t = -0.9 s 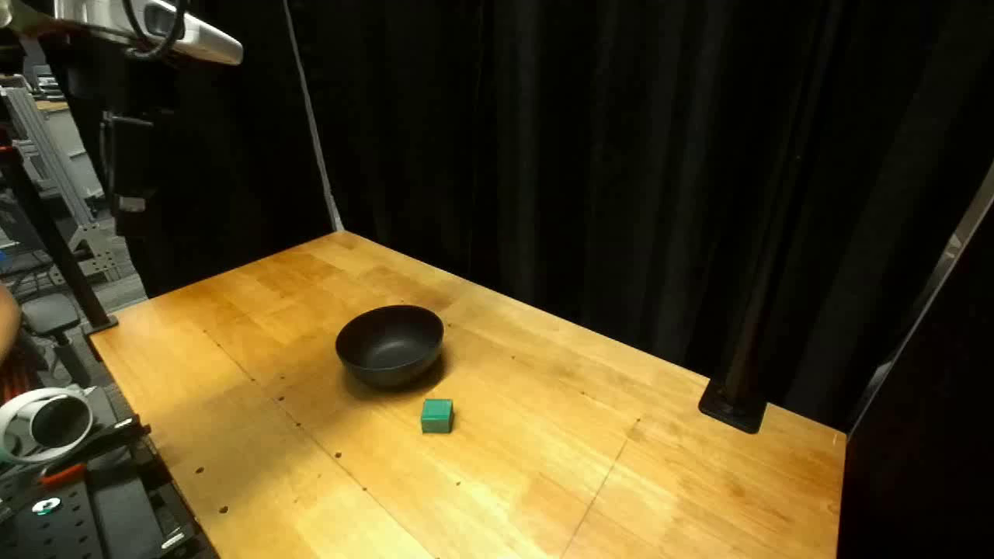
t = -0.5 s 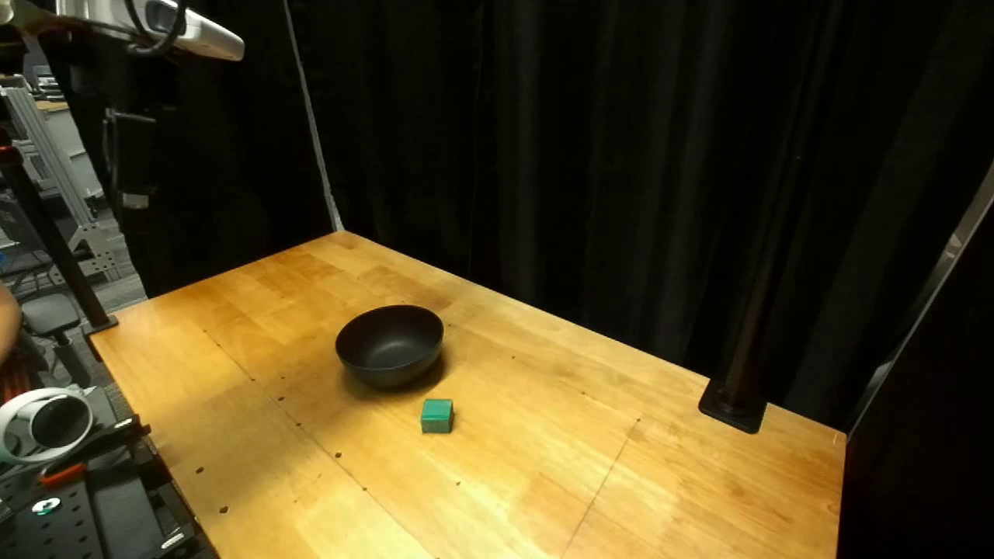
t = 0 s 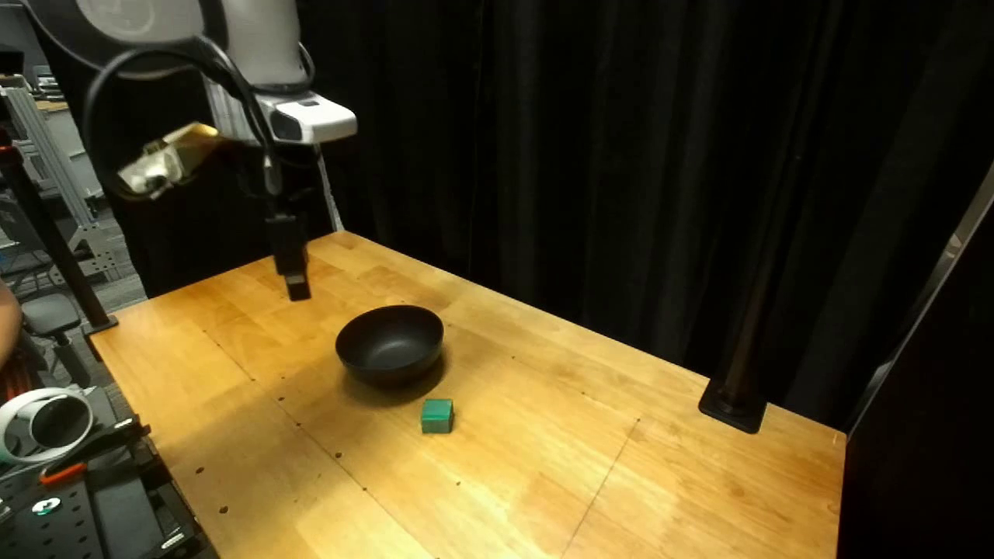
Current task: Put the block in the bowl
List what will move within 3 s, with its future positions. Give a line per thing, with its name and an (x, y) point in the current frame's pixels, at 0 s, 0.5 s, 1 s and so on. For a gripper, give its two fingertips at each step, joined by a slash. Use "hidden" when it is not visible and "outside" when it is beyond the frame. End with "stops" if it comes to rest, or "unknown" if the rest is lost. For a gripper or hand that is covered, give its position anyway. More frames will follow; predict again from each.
green block: (438, 416) (438, 416) (438, 416) (437, 416) (426, 417) (396, 356) (401, 339)
gripper: (300, 297)/(299, 265) (402, 373)/(410, 331) (446, 422)/(459, 379) (439, 448)/(454, 410) (441, 445)/(449, 425) (409, 378)/(420, 360) (371, 342)/(386, 316)

